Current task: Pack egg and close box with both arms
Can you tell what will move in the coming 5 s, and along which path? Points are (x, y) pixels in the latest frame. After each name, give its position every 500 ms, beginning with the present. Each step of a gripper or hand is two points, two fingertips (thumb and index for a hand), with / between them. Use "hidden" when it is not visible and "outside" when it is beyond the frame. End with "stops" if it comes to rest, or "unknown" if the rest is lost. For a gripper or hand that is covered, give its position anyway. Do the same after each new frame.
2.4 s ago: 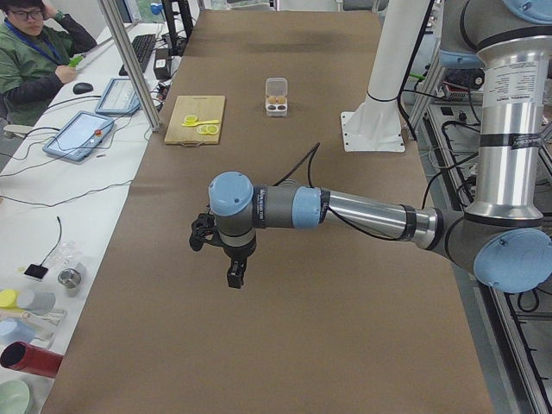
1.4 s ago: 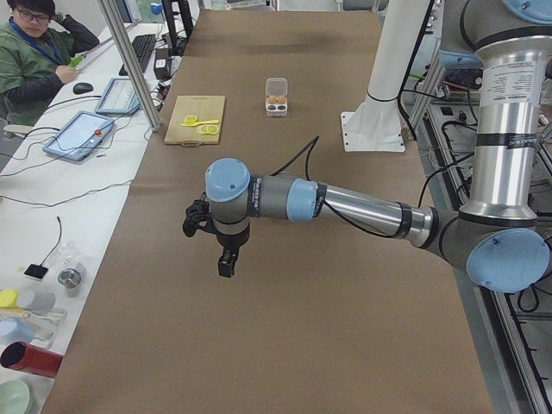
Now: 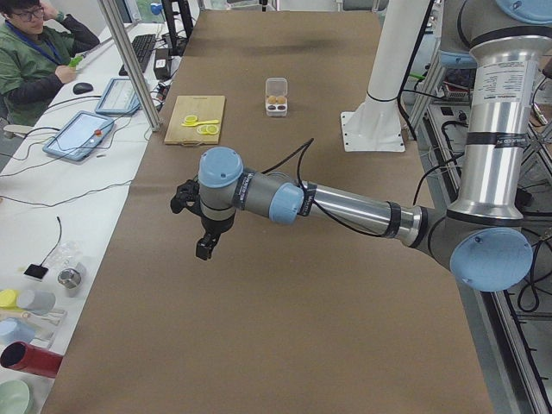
robot's left gripper: (209, 257)/(225, 231) (206, 224)/(226, 205) (221, 204)/(242, 190) (237, 189)/(258, 177) (249, 191)/(268, 182) (261, 201)/(279, 192) (268, 205)/(284, 196) (270, 207)/(286, 199) stops
robot's right gripper: (265, 11)/(263, 4) (261, 27)/(256, 20) (258, 42)/(253, 36) (258, 51)/(251, 45) stops

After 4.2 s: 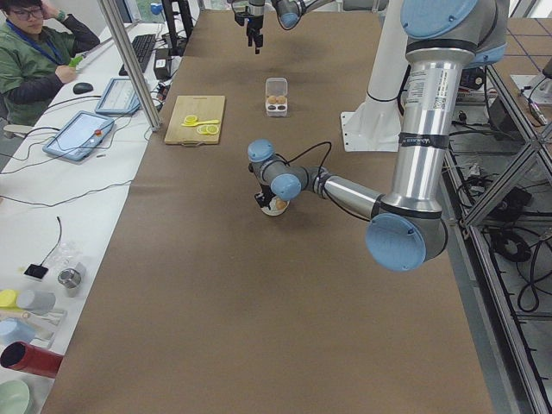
robot's left gripper: (270, 208)/(286, 200) (272, 207)/(284, 201) (273, 205)/(283, 200) (268, 198)/(278, 193) (262, 180)/(271, 173) (261, 146)/(268, 138) (284, 112)/(291, 105) (287, 94)/(294, 87) (289, 96)/(297, 91) (282, 94)/(290, 89) (278, 97)/(286, 92)

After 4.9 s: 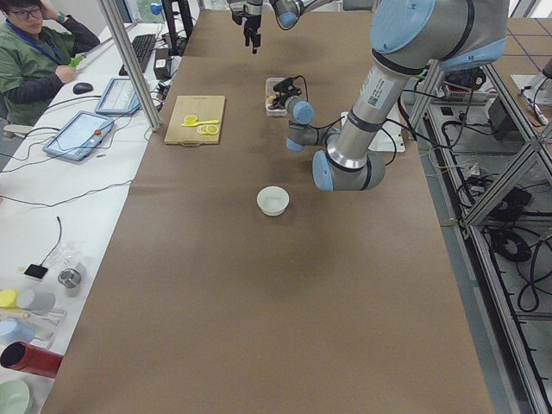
robot's left gripper: (278, 96)/(286, 92) (276, 99)/(283, 94) (276, 100)/(283, 96) (278, 102)/(286, 97) (277, 100)/(284, 95) (276, 101)/(283, 96) (276, 101)/(284, 96) (277, 100)/(285, 95) (276, 101)/(287, 94) (275, 97)/(287, 89) (271, 91)/(281, 80)

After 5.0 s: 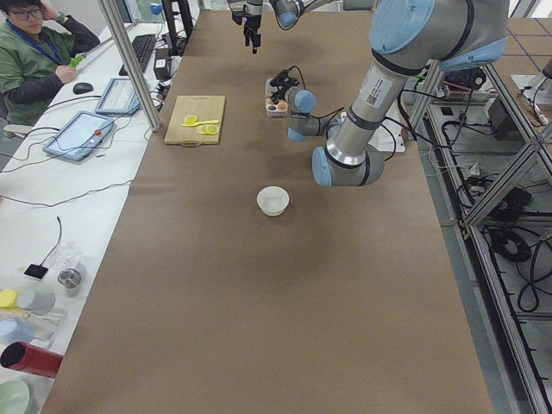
robot's left gripper: (271, 91)/(280, 80) (271, 93)/(278, 74) (273, 108)/(277, 89) (274, 118)/(274, 116) (270, 120)/(270, 120) (270, 116)/(270, 116) (275, 114)/(275, 114) stops
robot's right gripper: (254, 54)/(248, 47) (256, 54)/(250, 48) (265, 62)/(259, 56) (272, 69)/(267, 67) (274, 72)/(271, 71) (275, 72)/(272, 72) (275, 73)/(273, 72) (276, 75)/(276, 75) (277, 77)/(277, 77) (278, 80)/(278, 80) (278, 83)/(278, 83)

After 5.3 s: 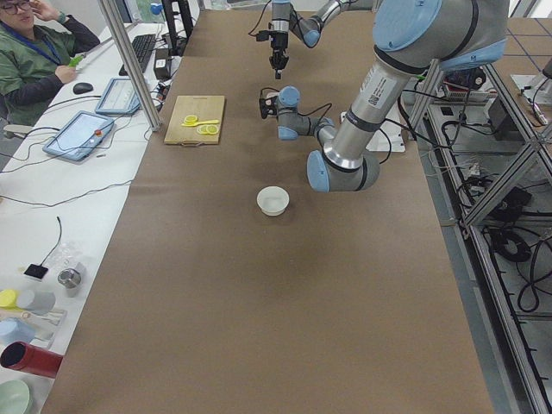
metal rod with green handle: (93, 50) (93, 50) (93, 50) (93, 50) (73, 42) (55, 36) (52, 39) (49, 41) (46, 44) stops
hand on the left: (74, 68)/(78, 72) (74, 68)/(78, 72) (74, 68)/(78, 72) (74, 68)/(78, 72) (58, 64)/(63, 68) (43, 60)/(51, 65) outside outside outside outside outside
hand on the right: (34, 12)/(29, 3) (35, 12)/(31, 3) (37, 12)/(34, 3) (39, 12)/(36, 3) (33, 12)/(27, 2) (29, 11)/(20, 1) (32, 10)/(25, 2) (35, 9)/(30, 3) (35, 10)/(28, 5) (30, 15)/(17, 10) (31, 16)/(18, 11)
robot's left gripper: (277, 115)/(277, 115) (275, 111)/(275, 111) (262, 108)/(262, 107) (255, 110)/(255, 92) (244, 146)/(248, 128) (224, 212)/(234, 190) (230, 283)/(243, 255) (240, 309)/(251, 278) (238, 311)/(247, 280) (234, 315)/(244, 284) (232, 306)/(243, 275)
robot's right gripper: (276, 80)/(276, 80) (267, 68)/(267, 68) (255, 58)/(254, 58) (248, 50)/(247, 44) (248, 41)/(245, 31) (254, 27)/(250, 18) (265, 18)/(263, 10) (268, 15)/(266, 8) stops

